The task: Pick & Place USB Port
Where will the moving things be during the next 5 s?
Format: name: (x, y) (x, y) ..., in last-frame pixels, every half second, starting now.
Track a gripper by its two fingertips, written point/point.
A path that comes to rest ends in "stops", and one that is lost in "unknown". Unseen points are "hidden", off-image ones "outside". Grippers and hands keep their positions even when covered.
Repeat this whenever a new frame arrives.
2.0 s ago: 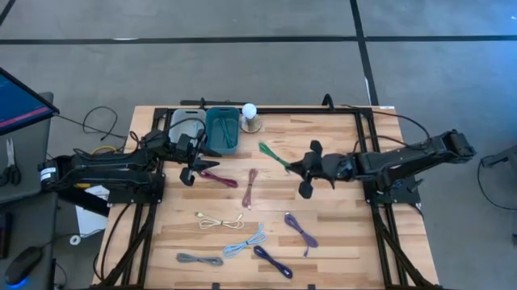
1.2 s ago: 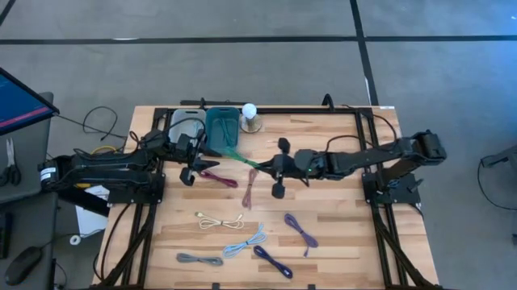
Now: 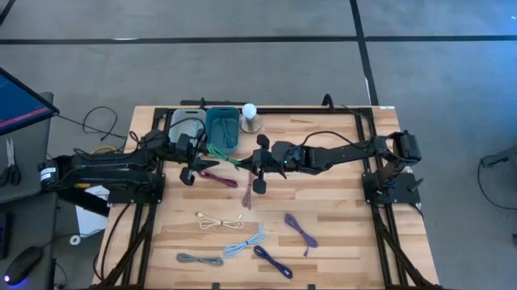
green coiled cable: (223, 156) (223, 157) (222, 155) (218, 149) (204, 131) (192, 123) (184, 124) (182, 126) (183, 127) (183, 129) (183, 132)
robot's left gripper: (222, 156)/(220, 163) (222, 157)/(220, 162) (221, 158)/(221, 158) (215, 147)/(215, 147) (203, 130)/(203, 130) (190, 119)/(190, 119) (185, 125)/(185, 126) (187, 128)/(187, 129) (186, 124)/(190, 125) (184, 121)/(192, 124) (191, 109)/(198, 113)
robot's right gripper: (236, 164)/(236, 163) (236, 166)/(236, 166) (236, 168)/(236, 166) (243, 167)/(243, 162) (263, 152)/(264, 147) (286, 150)/(288, 146) (290, 154)/(292, 149) stops

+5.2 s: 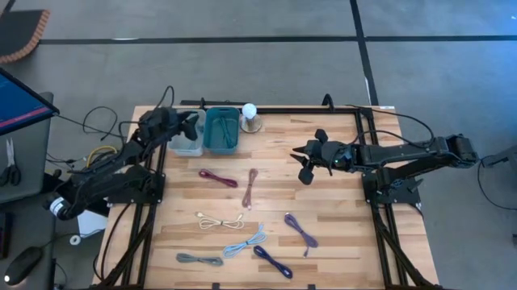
robot's left gripper: (193, 113)/(199, 117) (198, 123)/(204, 127) (199, 122)/(205, 127) (213, 131)/(214, 138) (220, 158)/(217, 168) (221, 162)/(218, 172) (222, 163)/(218, 172) (222, 166)/(219, 175) (222, 171)/(218, 181) stops
robot's right gripper: (290, 154)/(292, 149) (290, 153)/(292, 149) (290, 152)/(292, 148) (297, 160)/(298, 155) (298, 177)/(298, 172) (311, 198)/(312, 195) (308, 225)/(310, 222) (297, 232)/(299, 229) (294, 235)/(299, 228) (294, 230)/(300, 223) (295, 233)/(299, 227)

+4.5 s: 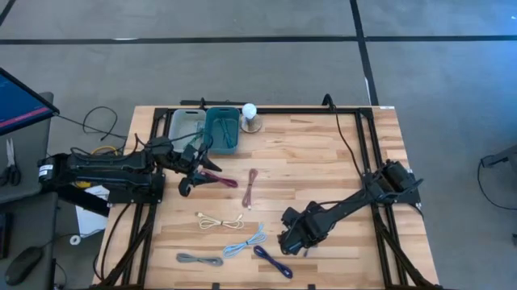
purple coiled cable: (301, 232) (302, 232) (302, 227) (299, 206) (296, 185) (281, 176) (263, 169) (245, 163) (226, 161) (216, 158) (215, 157)
robot's left gripper: (222, 171)/(218, 181) (222, 172)/(218, 181) (222, 172)/(218, 181) (222, 172)/(218, 181) (222, 172)/(218, 181) (222, 165)/(219, 175) (214, 154)/(212, 164) stops
robot's right gripper: (294, 230)/(300, 223) (295, 233)/(299, 227) (298, 228)/(298, 227) (290, 213)/(290, 212) (295, 182)/(295, 182) (292, 167)/(293, 166) (272, 165)/(272, 164) (247, 163)/(247, 163) (223, 164)/(223, 163) (216, 157)/(216, 157) (216, 160)/(216, 159)

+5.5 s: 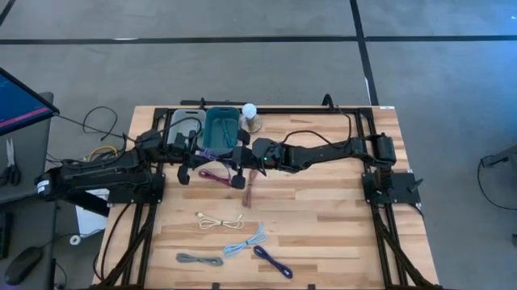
purple coiled cable: (215, 157) (215, 156) (214, 151) (203, 140) (187, 126) (187, 127) (188, 127) (190, 126) stops
robot's left gripper: (215, 156)/(215, 158) (215, 157)/(215, 157) (215, 156)/(215, 156) (204, 142)/(204, 142) (187, 127)/(187, 127) (181, 126)/(181, 127) (187, 123)/(189, 124) (185, 120)/(192, 124) (193, 115)/(200, 120) (193, 113)/(200, 117) (204, 121)/(208, 126)
robot's right gripper: (216, 160)/(216, 160) (216, 163)/(216, 159) (223, 167)/(224, 156) (237, 165)/(238, 154) (247, 162)/(248, 155) (247, 164)/(248, 157) (247, 164)/(248, 157) (249, 164)/(249, 157) (247, 157)/(248, 150) (237, 150)/(238, 143) (242, 157)/(243, 150)

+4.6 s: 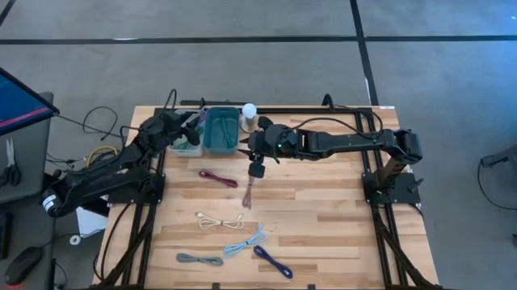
maroon coiled cable: (218, 178) (218, 178) (218, 178) (218, 178) (218, 178) (218, 178) (218, 178) (218, 178) (220, 180) (221, 161) (221, 137)
robot's left gripper: (193, 113)/(200, 117) (208, 127)/(211, 133) (215, 153)/(214, 160) (222, 162)/(221, 170) (223, 163)/(223, 172) (228, 174)/(228, 183) (226, 176)/(226, 184) (226, 178)/(226, 186) (227, 181)/(227, 182) (234, 159)/(234, 161) (228, 118)/(229, 119)
robot's right gripper: (237, 149)/(239, 142) (244, 160)/(244, 153) (261, 166)/(261, 159) (284, 162)/(284, 155) (298, 160)/(299, 153) (307, 159)/(309, 153) stops

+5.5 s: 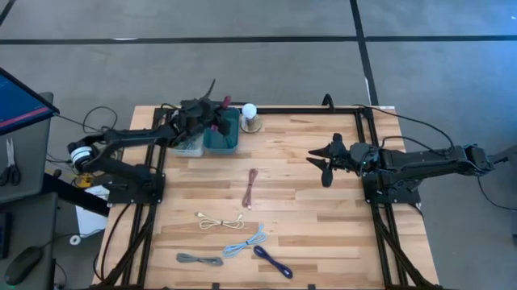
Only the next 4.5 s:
maroon coiled cable: (221, 114) (223, 118) (224, 119) (224, 121) (225, 126) (225, 131) stops
robot's left gripper: (226, 108)/(227, 108) (228, 116)/(229, 116) (226, 115)/(227, 116) (224, 114)/(229, 117) (239, 123)/(241, 127) (245, 165)/(244, 171) (249, 170)/(251, 175) (265, 167)/(264, 173) (260, 153)/(263, 157) (260, 170)/(262, 171)

